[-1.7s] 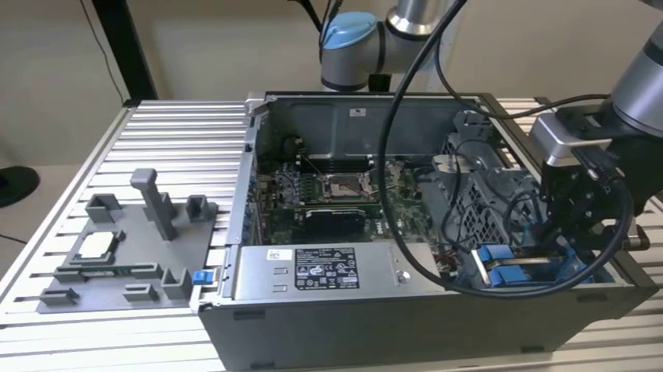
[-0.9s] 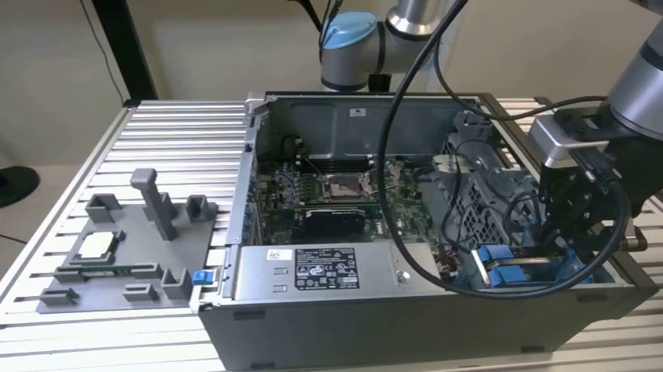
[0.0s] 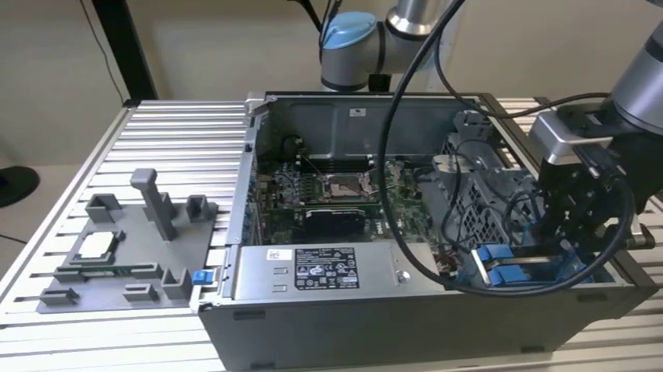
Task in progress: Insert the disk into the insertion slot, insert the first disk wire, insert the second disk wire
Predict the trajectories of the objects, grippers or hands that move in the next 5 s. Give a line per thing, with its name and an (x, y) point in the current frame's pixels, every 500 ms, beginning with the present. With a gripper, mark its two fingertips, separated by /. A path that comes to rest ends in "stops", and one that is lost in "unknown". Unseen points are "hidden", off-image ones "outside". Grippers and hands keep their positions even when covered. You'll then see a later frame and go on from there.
gripper: (534, 207)/(573, 269) (541, 197)/(582, 259) (546, 189)/(590, 251) (551, 182)/(597, 245) (552, 181)/(598, 244) (552, 181)/(598, 244) (553, 181)/(599, 243) (558, 181)/(605, 243) (563, 180)/(610, 243) (566, 180)/(615, 242) (568, 180)/(616, 242)

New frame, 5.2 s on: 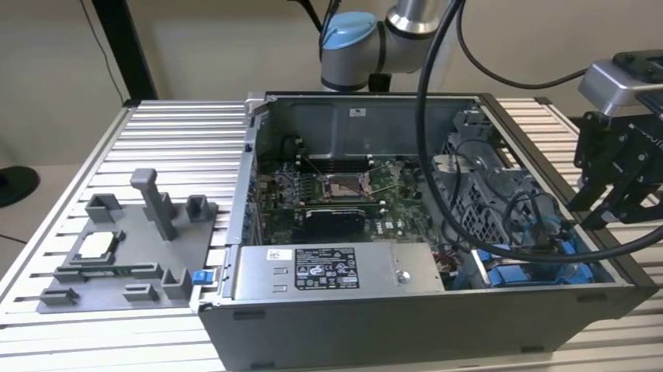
gripper: (568, 180)/(617, 242) (569, 180)/(617, 242) (570, 181)/(619, 243) (573, 182)/(622, 244) (573, 182)/(621, 244) (568, 183)/(617, 245) (566, 184)/(614, 246) (567, 184)/(616, 246) (575, 184)/(626, 245) (580, 184)/(631, 245) (581, 184)/(631, 245)

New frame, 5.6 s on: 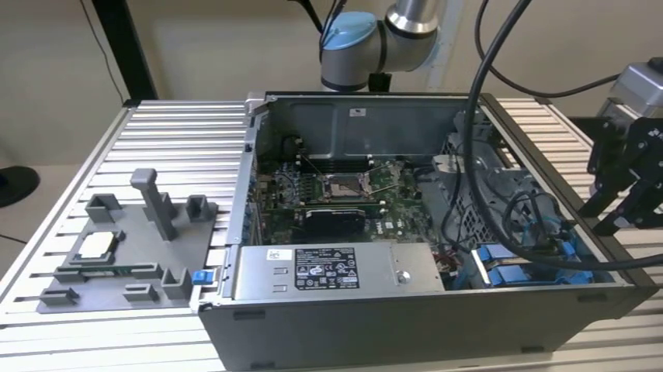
gripper: (578, 187)/(628, 248) (576, 189)/(626, 250) (576, 189)/(625, 251) (576, 190)/(625, 251) (575, 191)/(623, 252) (570, 189)/(618, 249) (565, 189)/(612, 249) (560, 190)/(606, 250) (558, 190)/(603, 249) (557, 188)/(600, 247) (556, 187)/(598, 247)

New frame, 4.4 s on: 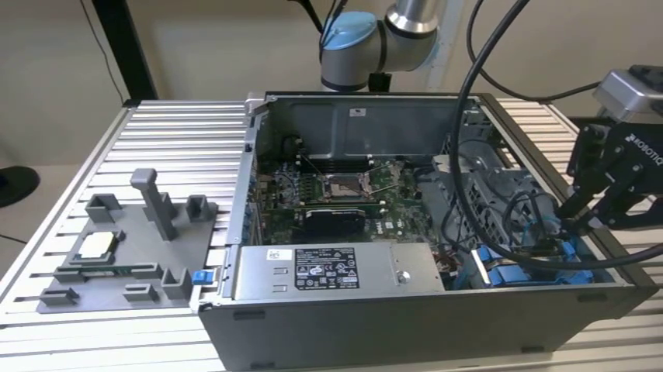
black disk cable: (532, 208) (532, 208) (532, 208) (532, 208) (532, 206) (531, 203) (530, 200) (530, 195) (530, 192) stops
gripper: (557, 188)/(600, 248) (556, 187)/(599, 247) (567, 221)/(567, 221) (564, 218)/(564, 218) (562, 214)/(562, 214) (560, 212)/(560, 212) (560, 207)/(560, 207) (562, 199)/(562, 199) (563, 192)/(563, 192) (559, 189)/(559, 189) (555, 189)/(555, 189)

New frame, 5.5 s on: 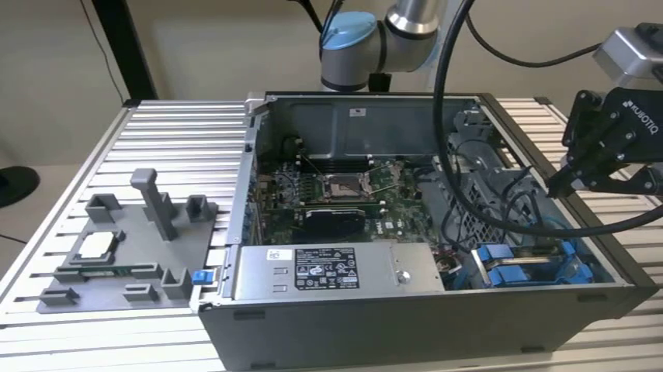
black disk cable: (526, 187) (526, 187) (523, 187) (518, 187) (514, 189) (513, 192) (514, 194) (514, 197) (516, 201) stops
gripper: (555, 189)/(555, 189) (555, 189)/(555, 189) (551, 190)/(551, 190) (543, 192)/(543, 192) (535, 194)/(535, 194) (534, 198)/(534, 198) (536, 201)/(536, 201) (539, 206)/(539, 206) (541, 210)/(541, 210) stops

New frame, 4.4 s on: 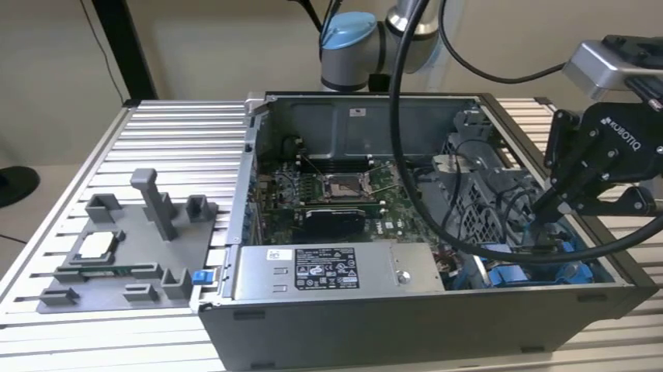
gripper: (542, 214)/(542, 214) (542, 214)/(542, 214) (540, 217)/(540, 217) (534, 222)/(534, 222) (530, 226)/(530, 226) (529, 229)/(529, 229) (531, 232)/(531, 232) stops

